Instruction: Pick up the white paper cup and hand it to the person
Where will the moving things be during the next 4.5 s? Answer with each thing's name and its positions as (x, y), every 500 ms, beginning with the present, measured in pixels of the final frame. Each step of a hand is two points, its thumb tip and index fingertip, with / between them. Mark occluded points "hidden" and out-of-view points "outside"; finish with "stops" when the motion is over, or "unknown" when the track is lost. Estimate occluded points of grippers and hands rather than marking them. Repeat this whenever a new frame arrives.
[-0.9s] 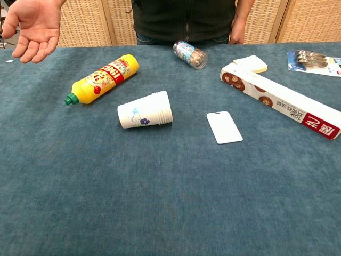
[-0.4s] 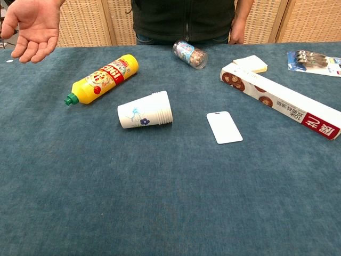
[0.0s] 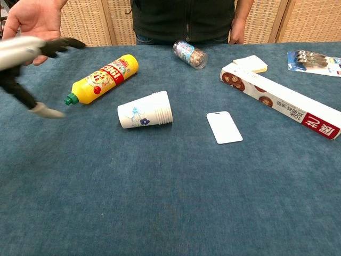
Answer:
stack of white floral paper cups: (146, 110) (146, 110) (146, 110) (145, 102) (126, 61) (63, 5) (14, 6) (20, 16) (27, 21) (28, 20)
five-fingered robot hand: (64, 115)/(85, 46) (130, 130)/(157, 75) (148, 127)/(168, 84) (150, 117)/(166, 79) (135, 67)/(146, 45) (110, 2)/(118, 0) outside (27, 11)/(26, 1) (35, 20)/(31, 3) outside
human hand on the left: (6, 43)/(17, 61) (12, 47)/(21, 66) (13, 49)/(22, 67) (13, 48)/(23, 67) (14, 47)/(24, 66) (13, 46)/(23, 65) (11, 43)/(20, 62) (9, 42)/(15, 56) (10, 43)/(15, 50) (12, 43)/(18, 49)

